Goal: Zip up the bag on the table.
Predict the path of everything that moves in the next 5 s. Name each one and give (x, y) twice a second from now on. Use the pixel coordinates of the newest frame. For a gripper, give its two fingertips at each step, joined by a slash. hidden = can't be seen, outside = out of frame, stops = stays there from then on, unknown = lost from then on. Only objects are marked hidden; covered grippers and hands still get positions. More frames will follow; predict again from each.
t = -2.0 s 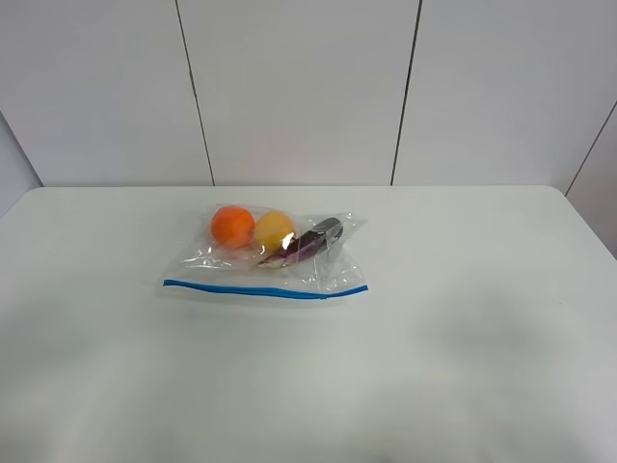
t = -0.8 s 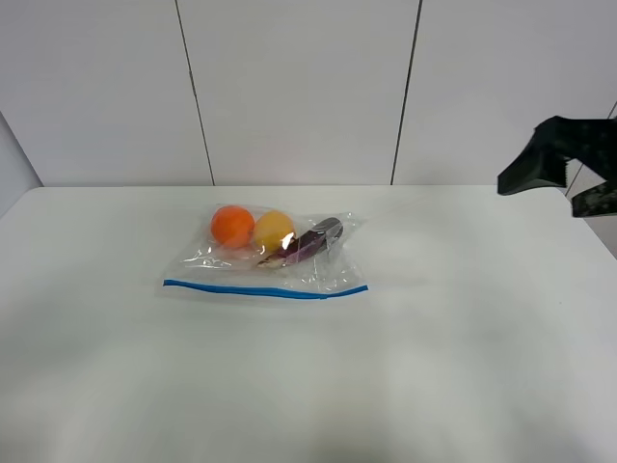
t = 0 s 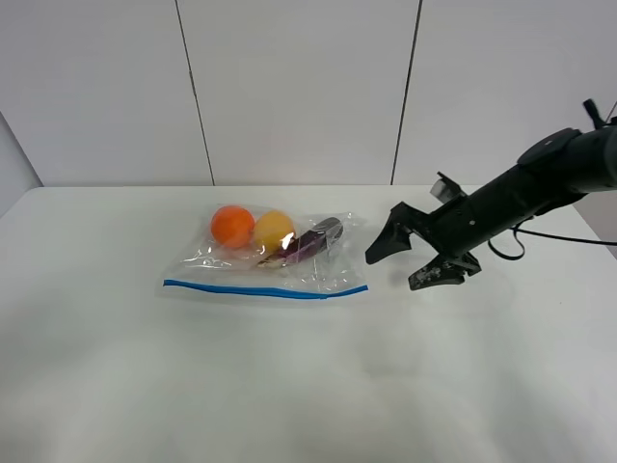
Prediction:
clear zip bag with blue seal holding produce: (267, 254) (267, 254) (267, 254) (267, 254) (262, 244) (260, 219) stops
left gripper: outside outside outside outside outside outside outside outside outside (64, 216)/(33, 285) (188, 191)/(172, 262)
right gripper: (367, 262)/(411, 288) (324, 277)/(360, 297) (330, 287)/(349, 298) (338, 293)/(345, 298) (331, 275)/(335, 280) (317, 231)/(321, 237) stops

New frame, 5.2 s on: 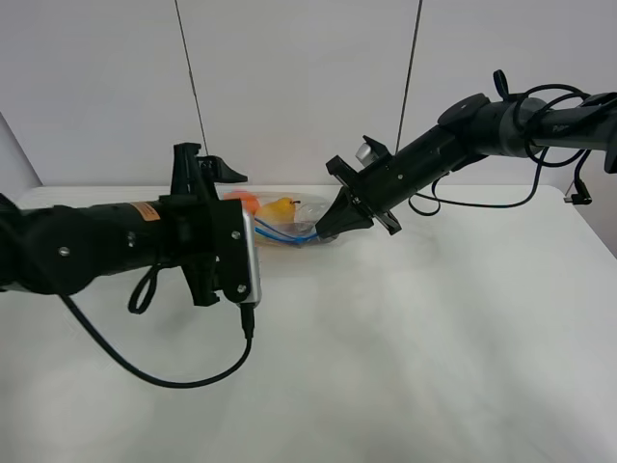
left gripper: (247, 179)/(239, 251) (285, 195)/(277, 260) (306, 210)/(298, 261) (309, 218)/(302, 258) (309, 220)/(302, 255) (309, 223)/(303, 252) (307, 225)/(302, 249) (306, 227)/(302, 246) (303, 232)/(302, 241) (266, 214)/(265, 220) (213, 202)/(212, 207)

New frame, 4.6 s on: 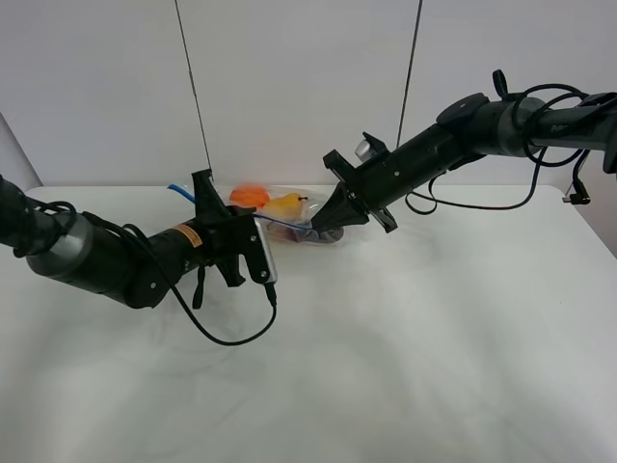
clear zip bag with blue seal holding produce: (264, 212) (262, 214) (260, 216) (259, 218) (258, 220) (258, 220) (258, 220) (258, 220) (258, 220) (259, 222) (261, 235)
left gripper: (256, 209)/(255, 215) (202, 200)/(201, 205) (162, 197)/(157, 200) (144, 204)/(126, 200) (134, 205)/(104, 203) (119, 212)/(74, 213) (112, 224)/(52, 225) (126, 250)/(69, 249) (61, 331)/(31, 330) (10, 396)/(0, 395) outside
right gripper: (312, 226)/(316, 231) (313, 228)/(317, 233) (314, 230)/(319, 236) (317, 234)/(321, 240) (318, 236)/(323, 242) (318, 236)/(323, 242) (318, 236)/(323, 242) (318, 236)/(323, 242) (318, 236)/(323, 242) (322, 235)/(330, 240) (341, 227)/(363, 231)

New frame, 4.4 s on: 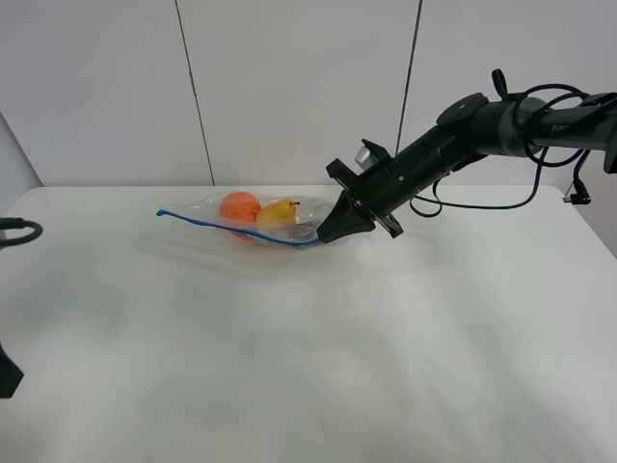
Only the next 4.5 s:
clear zip bag with blue seal holding produce: (258, 220) (260, 233) (262, 245) (264, 258) stops
right gripper: (318, 236)/(323, 242) (337, 228)/(357, 233) (357, 220)/(390, 223) (376, 213)/(424, 214) (467, 205)/(522, 205) (528, 275)/(592, 276) (583, 395)/(615, 396) outside outside outside

